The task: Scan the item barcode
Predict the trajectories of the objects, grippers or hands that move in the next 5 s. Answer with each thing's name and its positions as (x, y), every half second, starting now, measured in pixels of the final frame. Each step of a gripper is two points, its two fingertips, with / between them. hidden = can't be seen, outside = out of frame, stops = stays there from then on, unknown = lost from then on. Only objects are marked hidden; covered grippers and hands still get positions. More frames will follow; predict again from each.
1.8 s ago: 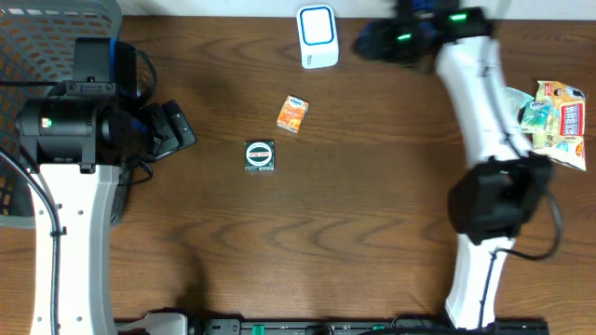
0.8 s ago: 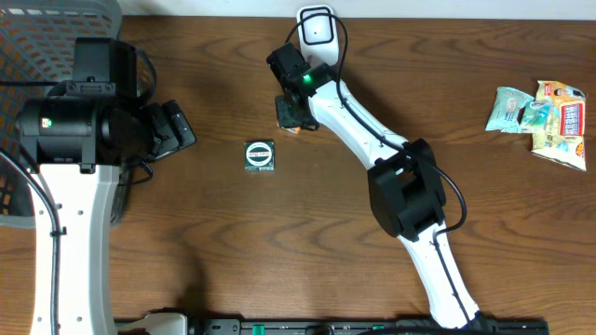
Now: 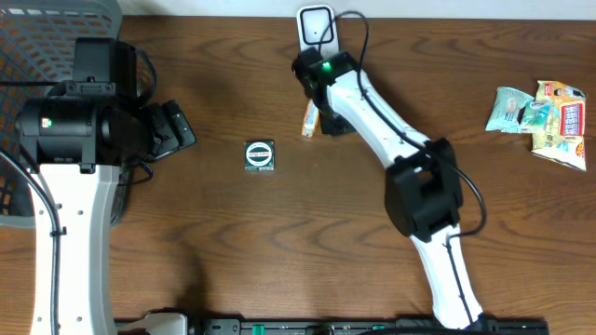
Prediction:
orange tissue pack: (312, 119) (322, 121) (332, 123) (339, 124) (339, 124) (337, 124) (334, 127) (338, 125) (346, 113) (346, 109) (348, 104)
robot's right gripper: (347, 127)/(362, 123) (303, 96)/(328, 96) (323, 127)/(347, 126) (331, 120)/(358, 119) (339, 112)/(362, 112) (335, 123)/(347, 123) (334, 128)/(341, 129) (341, 126)/(341, 126) (349, 116)/(349, 116) (349, 112)/(349, 112) (352, 106)/(352, 106)

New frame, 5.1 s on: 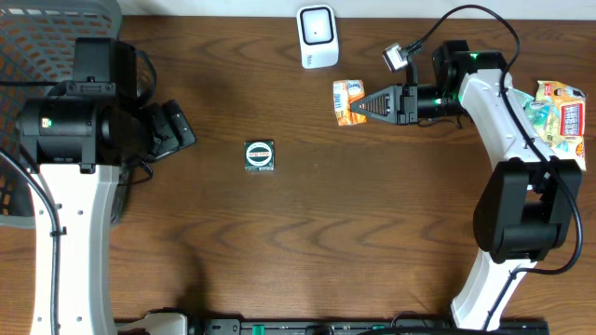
orange tissue pack: (349, 102) (337, 108) (330, 116) hidden hidden hidden hidden (534, 91) (532, 98) (530, 107) (529, 111)
robot's right gripper: (352, 106)/(352, 106) (340, 111)/(340, 111) (333, 126)/(333, 126) (346, 60)/(346, 60) (330, 20)/(330, 20) (325, 19)/(325, 19) (361, 26)/(361, 26) (533, 71)/(533, 71) (528, 87)/(576, 100) (459, 56)/(492, 73) (321, 84)/(351, 85)

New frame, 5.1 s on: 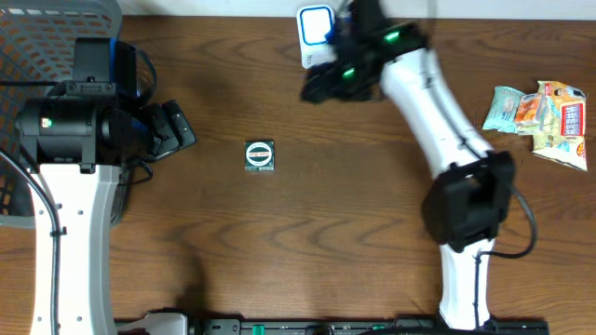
dark green box with round white logo: (260, 155) (260, 155) (260, 155) hidden (279, 168) hidden hidden hidden (305, 158) stops
robot's right gripper: (300, 97)/(332, 96) (242, 145)/(281, 138) (243, 152)/(278, 147) (257, 161)/(287, 157) (283, 165)/(313, 153) (259, 154)/(281, 118) (278, 159)/(299, 132) (300, 173)/(319, 158) (292, 160)/(326, 140) (288, 165)/(317, 140) (302, 179)/(324, 163)

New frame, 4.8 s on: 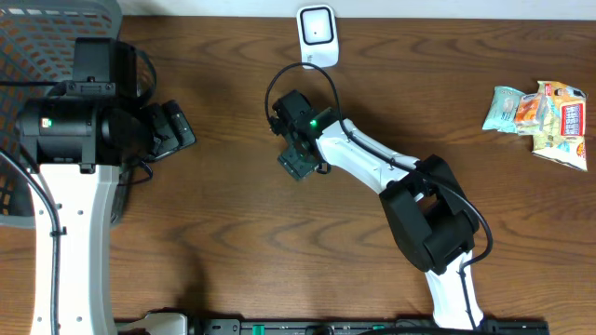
dark green box with round white logo: (304, 161) (304, 159) hidden hidden (329, 187) (329, 187) (330, 187) (323, 191) (332, 146) (340, 132) (340, 132)
robot's right gripper: (293, 169)/(316, 150) (310, 189)/(333, 175) (290, 166)/(318, 146) (296, 171)/(317, 156) (314, 195)/(340, 184) (301, 182)/(339, 166) (313, 196)/(340, 183) (308, 194)/(329, 192) (326, 138)/(333, 154) (336, 118)/(337, 143) (336, 117)/(337, 142)

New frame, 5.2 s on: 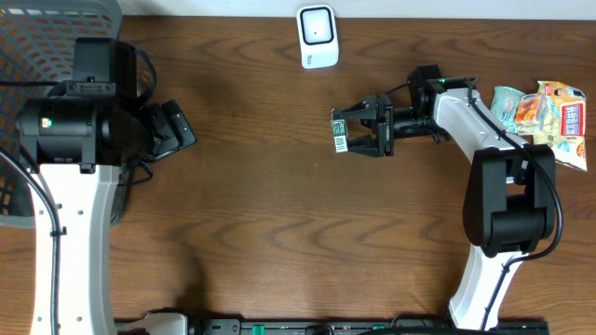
dark green box with round white logo: (340, 132) (340, 133) (340, 136) (344, 153) (349, 164) (348, 153) (347, 138) hidden hidden hidden hidden
robot's right gripper: (336, 118)/(337, 142) (335, 119)/(338, 143) (335, 119)/(338, 144) (335, 151)/(352, 165) (336, 164)/(358, 167) (338, 160)/(360, 161) (332, 86)/(355, 89) (318, 17)/(341, 22) (303, 3)/(325, 4) (309, 14)/(331, 12) (333, 6)/(357, 5)

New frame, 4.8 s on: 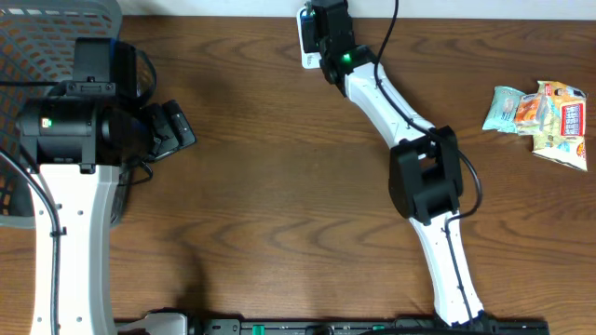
dark green box with round white logo: hidden hidden (561, 96) (563, 115) (562, 122) hidden (562, 122) stops
robot's right gripper: (309, 18)/(331, 16) (437, 12)/(464, 15) (544, 77)/(569, 87) (566, 87)/outside (540, 85)/(578, 118) (490, 100)/(539, 128) (446, 188)/(496, 209) (445, 192)/(495, 212) (422, 190)/(474, 183) (413, 205)/(464, 189) (412, 195)/(464, 178)

